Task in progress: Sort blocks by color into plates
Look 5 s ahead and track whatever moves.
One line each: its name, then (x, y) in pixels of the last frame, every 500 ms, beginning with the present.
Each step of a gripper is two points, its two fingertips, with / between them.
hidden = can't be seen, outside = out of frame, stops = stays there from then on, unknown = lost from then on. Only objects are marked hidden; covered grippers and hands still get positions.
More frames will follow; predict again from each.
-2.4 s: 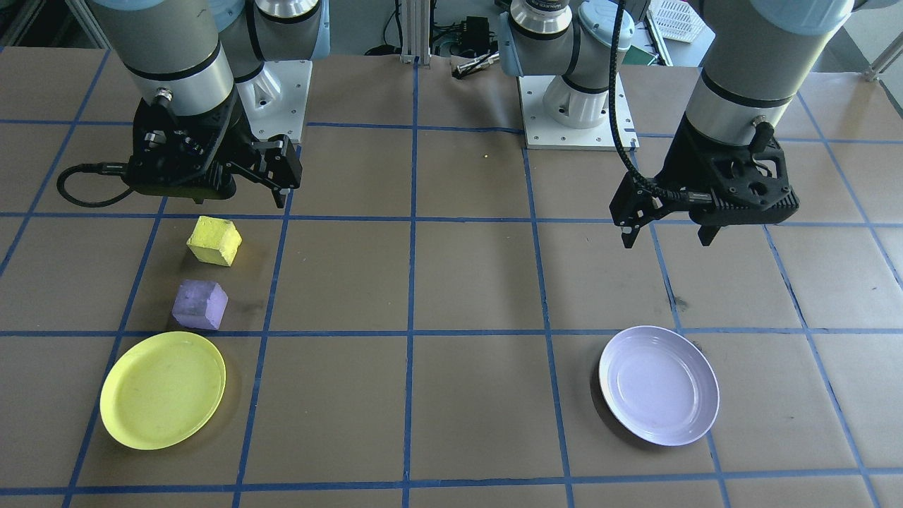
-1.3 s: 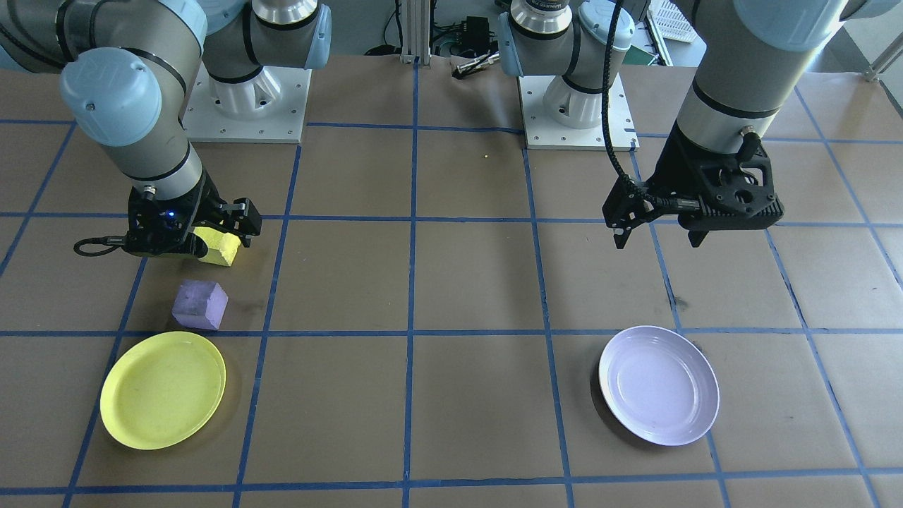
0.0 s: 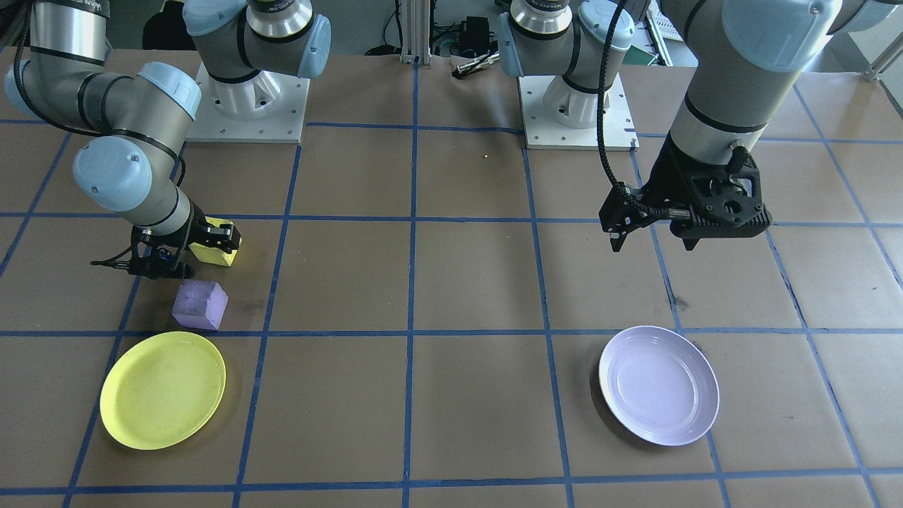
yellow block: (214, 240) (193, 292) (172, 344) (153, 393) (157, 400) (161, 407) (158, 411) (156, 415) stops
purple block: (200, 305) (200, 305) (200, 305) (200, 305) (200, 305) (201, 306) (202, 312) (203, 318) (259, 319) (388, 313) (435, 304)
left gripper: (231, 250)/(216, 226) (208, 304)/(194, 280) (185, 358)/(173, 335) (166, 404)/(153, 382) (196, 354)/(168, 341) (223, 310)/(181, 306) (223, 309)/(181, 311) (223, 307)/(181, 317) (280, 304)/(237, 317) (411, 300)/(366, 311) (441, 294)/(389, 304)
right gripper: (615, 251)/(690, 250) (613, 253)/(688, 252) (610, 254)/(685, 254) (608, 256)/(682, 256) (601, 262)/(675, 262) (595, 266)/(669, 266) (595, 261)/(667, 261) (594, 257)/(665, 257) stops

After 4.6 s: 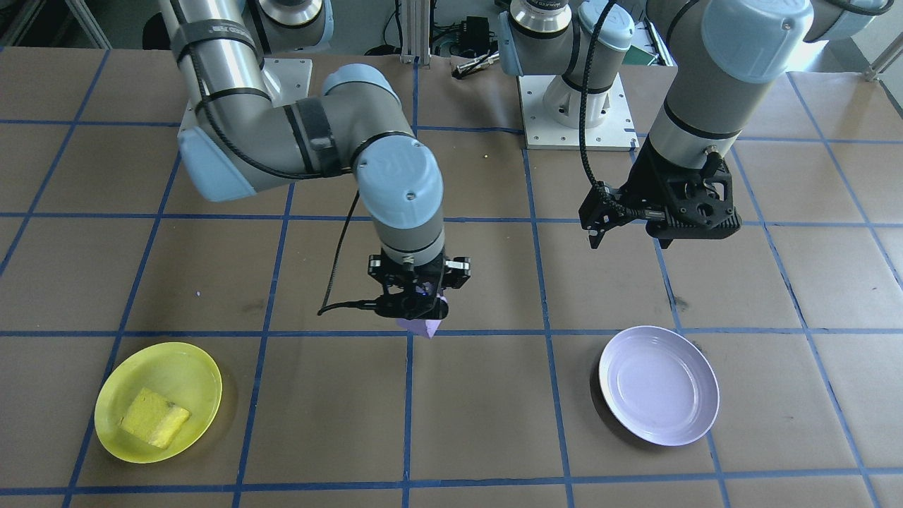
purple block: (422, 312) (440, 301) (459, 290) (476, 279) stops
left gripper: (446, 299)/(401, 309) (439, 292)/(384, 302) (431, 286)/(368, 295) (420, 276)/(348, 285) (361, 229)/(283, 244) (302, 182)/(219, 203) (264, 153)/(178, 177) stops
right gripper: (594, 248)/(665, 248) (593, 251)/(663, 251) (592, 254)/(661, 253) (588, 258)/(655, 256) (542, 268)/(601, 262) (495, 279)/(548, 267) (464, 287)/(509, 271) (457, 293)/(492, 271) (457, 295)/(486, 270) (462, 295)/(486, 270) (467, 294)/(489, 269)

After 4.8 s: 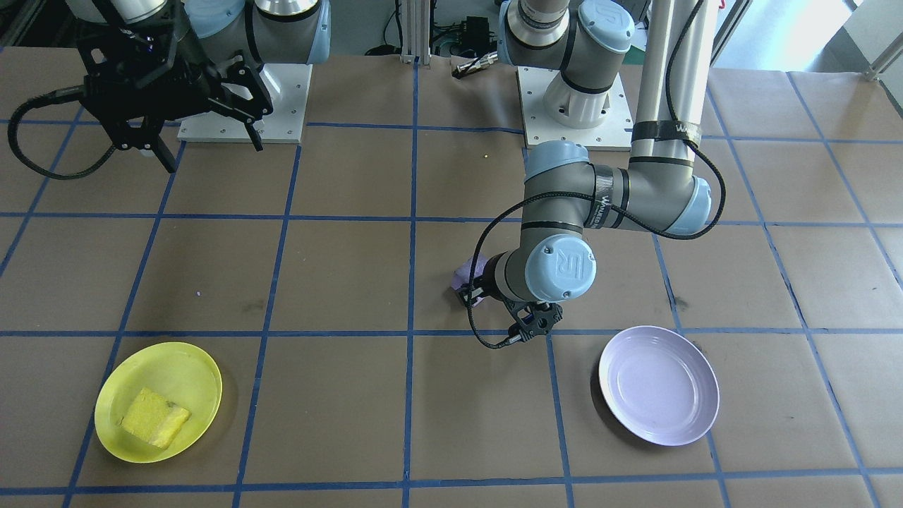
purple block: (476, 279) (486, 278) (541, 294) (609, 314) (636, 341) (654, 369) (665, 388) stops
left gripper: (260, 151)/(174, 174) (260, 152)/(174, 175) (260, 153)/(174, 176) (260, 154)/(174, 176) (259, 155)/(173, 177) (258, 157)/(171, 179) (250, 156)/(163, 176) (234, 152)/(144, 168) stops
right gripper: (464, 295)/(485, 270) (470, 294)/(493, 268) (529, 304)/(554, 282) (604, 317)/(629, 300) (630, 338)/(654, 332) (647, 361)/(670, 366) (658, 365)/(691, 373) (660, 337)/(723, 338) (638, 305)/(713, 304) (605, 269)/(682, 270) (588, 251)/(666, 253)

